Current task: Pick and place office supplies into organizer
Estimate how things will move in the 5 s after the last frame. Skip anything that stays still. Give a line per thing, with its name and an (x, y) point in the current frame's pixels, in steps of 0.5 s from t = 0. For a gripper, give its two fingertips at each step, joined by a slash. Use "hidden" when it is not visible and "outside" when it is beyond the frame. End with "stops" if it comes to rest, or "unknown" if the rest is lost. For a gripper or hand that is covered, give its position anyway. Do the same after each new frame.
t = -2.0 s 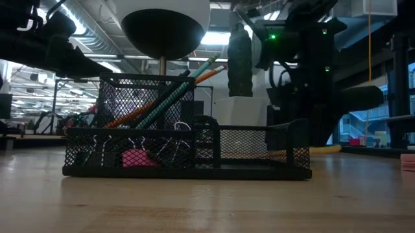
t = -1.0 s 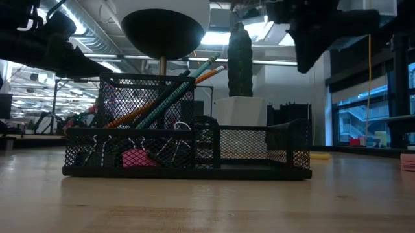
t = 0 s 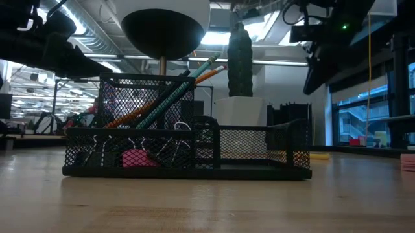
yellow-handled scissors: (298, 156) (298, 156) (298, 156) (298, 156) (299, 156) (298, 156) (291, 156) (289, 149) (281, 118) (268, 65) (246, 46)
robot's right gripper: (307, 96)/(306, 94) (302, 98)/(299, 93) (304, 111)/(307, 108) (309, 137)/(312, 135) (310, 151)/(312, 148) (311, 166)/(313, 163) (313, 165)/(313, 165) (306, 154)/(306, 154) (302, 119)/(302, 119) (292, 59)/(292, 59) (263, 33)/(263, 33)

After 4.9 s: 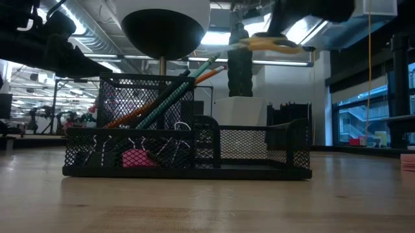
yellow-handled scissors: (254, 47) (215, 43) (201, 55) (193, 71) (193, 73) (184, 81) stops
robot's right gripper: (274, 38)/(274, 37) (230, 11)/(230, 10) (221, 31)/(220, 31) (213, 37)/(212, 35) (213, 38)/(212, 36) (216, 47)/(210, 39) (238, 19)/(233, 12) (365, 35)/(360, 36) outside outside outside

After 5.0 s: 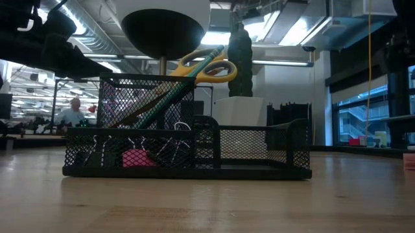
globe desk lamp: (163, 55) (163, 55) (163, 55) (163, 55) (163, 55) (163, 55) (163, 55) (163, 55) (163, 55) (167, 55) (174, 56)
robot's left gripper: (112, 74)/(112, 74) (112, 74)/(112, 73) (112, 73)/(112, 73) (112, 73)/(112, 73) (112, 73)/(112, 73) (112, 73)/(112, 73) (112, 73)/(112, 73) (112, 73)/(112, 73) (111, 71)/(111, 70) (112, 23)/(111, 23) outside

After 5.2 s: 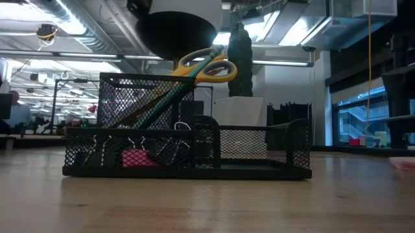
pink sticky note pad: (408, 164) (390, 166) (371, 168) (361, 168) (357, 164) (365, 153) (351, 159) (340, 166) stops
robot's left gripper: outside outside outside (281, 2)/(281, 2) (319, 51)/(319, 51) (342, 56)/(343, 68) (341, 90)/(349, 107) (353, 93)/(364, 107) (370, 105)/(386, 115) (369, 123)/(385, 138) (356, 123)/(372, 129)
robot's right gripper: outside outside outside (404, 180)/(401, 178) (413, 182)/(410, 180) outside outside outside outside outside outside

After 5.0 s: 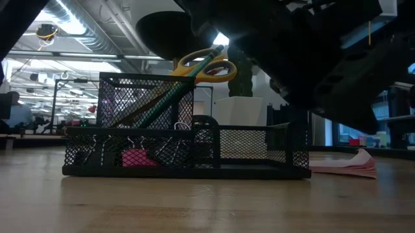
yellow-handled scissors: (182, 83) (182, 83) (181, 83) (179, 83) (176, 83) (176, 83) stops
black mesh desk organizer: (185, 137) (185, 137) (185, 137) (180, 137) (175, 137) (175, 137) (173, 137) stops
robot's left gripper: (356, 123)/(372, 129) (362, 139)/(362, 139) (348, 153)/(349, 153) (332, 170)/(332, 170) (332, 180)/(332, 180) (333, 181)/(333, 181) (333, 181)/(333, 182) (336, 180)/(336, 180) stops
robot's right gripper: outside outside outside (397, 138)/(394, 137) (397, 140)/(392, 138) outside/(374, 131) (380, 177)/(347, 152) (362, 175)/(335, 150) (354, 174)/(329, 148) (343, 167)/(319, 139) (346, 164)/(331, 148)

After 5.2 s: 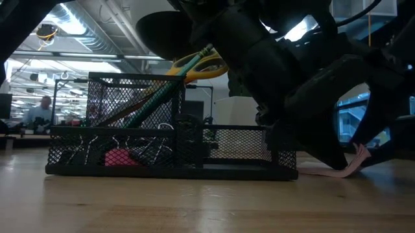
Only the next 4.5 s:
pink sticky note pad: (338, 166) (338, 164) (343, 156) (347, 148) (339, 135) (325, 106) (312, 76) (286, 50) (256, 43) (248, 68)
black mesh desk organizer: (171, 137) (170, 137) (161, 137) stops
robot's left gripper: (339, 180)/(339, 180) (337, 171)/(341, 174) (335, 104)/(346, 106) outside outside outside outside outside outside outside
robot's right gripper: (350, 167)/(338, 155) (348, 164)/(347, 164) (361, 154)/(360, 154) (364, 144)/(363, 144) (357, 132)/(357, 131) (341, 102)/(340, 102) (327, 78)/(326, 78) outside (261, 21)/(261, 22) (254, 41)/(253, 42)

